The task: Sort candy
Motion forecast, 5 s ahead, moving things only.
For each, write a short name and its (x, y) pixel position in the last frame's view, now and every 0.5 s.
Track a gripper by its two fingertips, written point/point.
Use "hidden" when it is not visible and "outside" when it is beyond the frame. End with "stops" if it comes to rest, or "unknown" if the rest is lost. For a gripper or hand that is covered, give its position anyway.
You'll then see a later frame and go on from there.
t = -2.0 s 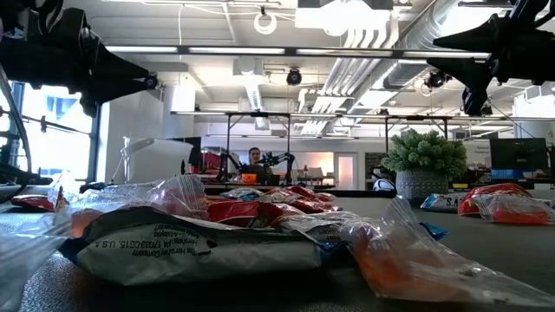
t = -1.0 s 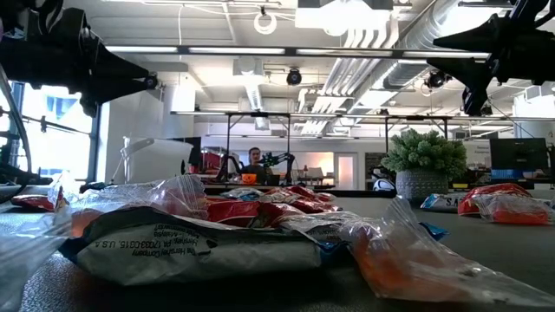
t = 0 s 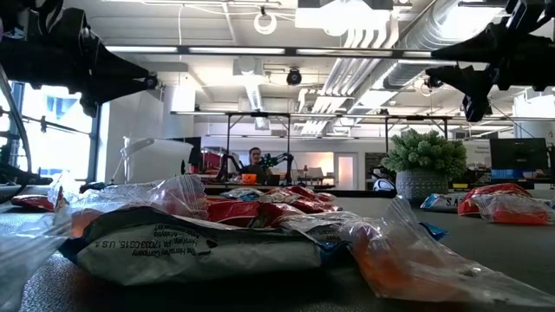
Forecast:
left gripper: (149, 73)/(149, 86) (149, 73)/(149, 86) (149, 73)/(149, 86) (149, 73)/(149, 86) (149, 73)/(149, 86) (149, 73)/(149, 86) (149, 69)/(148, 83) (145, 36)/(146, 54) (141, 0)/(143, 3) outside outside
right gripper: (431, 54)/(426, 71) (430, 55)/(425, 73) (429, 57)/(425, 74) (428, 55)/(425, 72) (432, 37)/(428, 56) (437, 20)/(432, 38) (437, 25)/(434, 42) (434, 30)/(434, 47) (423, 3)/(425, 19) (441, 32)/(439, 43) (458, 60)/(452, 66)

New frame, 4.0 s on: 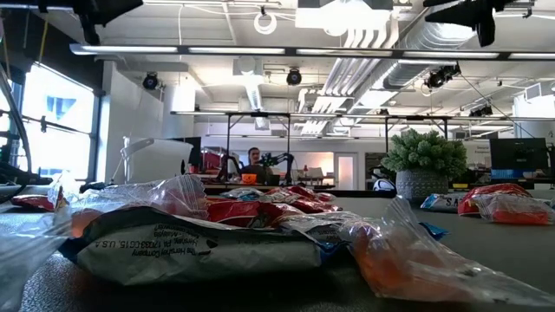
red candy in clear wrapper: hidden hidden hidden hidden hidden hidden hidden hidden hidden (428, 176) (418, 120)
right gripper: (423, 3)/(425, 19) (441, 32)/(439, 43) (458, 60)/(452, 66) (475, 88)/(466, 90) (484, 159)/(475, 158) (490, 189)/(482, 186) (486, 196)/(476, 192) (485, 206)/(475, 203) (480, 206)/(474, 204) (445, 183)/(441, 181) (421, 116)/(418, 115)

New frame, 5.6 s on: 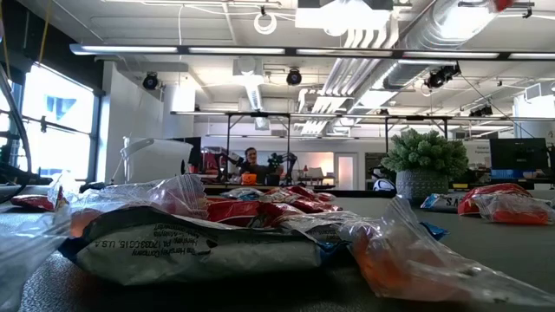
right gripper: outside outside outside (553, 82)/(553, 78) (553, 149)/(553, 144) (553, 217)/(553, 212) (553, 217)/(553, 214) (553, 154)/(547, 152) outside outside outside

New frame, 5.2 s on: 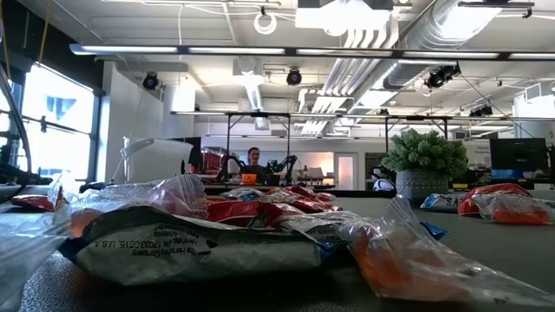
red-orange candy in clear wrapper: (515, 209) (515, 209) (511, 209) (490, 210) (481, 209) (479, 209) (478, 205) (471, 140) (468, 54) hidden hidden
right gripper: outside (553, 83)/(533, 88) (549, 185)/(538, 179) (521, 217)/(507, 214) (500, 218)/(487, 214) (488, 219)/(478, 215) (484, 217)/(479, 214) (479, 148)/(474, 146) (477, 61)/(473, 59) outside outside

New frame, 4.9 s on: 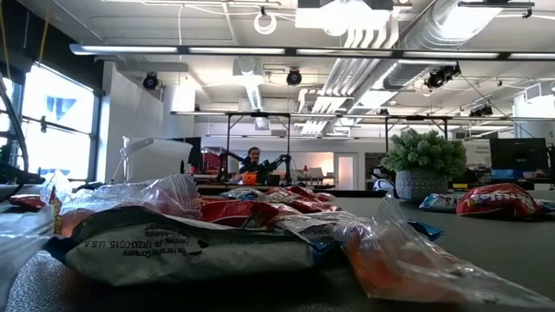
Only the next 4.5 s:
green candy in clear wrapper: hidden hidden hidden hidden hidden hidden hidden hidden (428, 201) (412, 180)
right gripper: outside outside (508, 84)/(499, 85) (493, 159)/(487, 159) (474, 192)/(466, 190) (460, 205)/(454, 203) (446, 200)/(441, 198) (446, 204)/(441, 202) (441, 204)/(436, 202) (418, 181)/(414, 180)

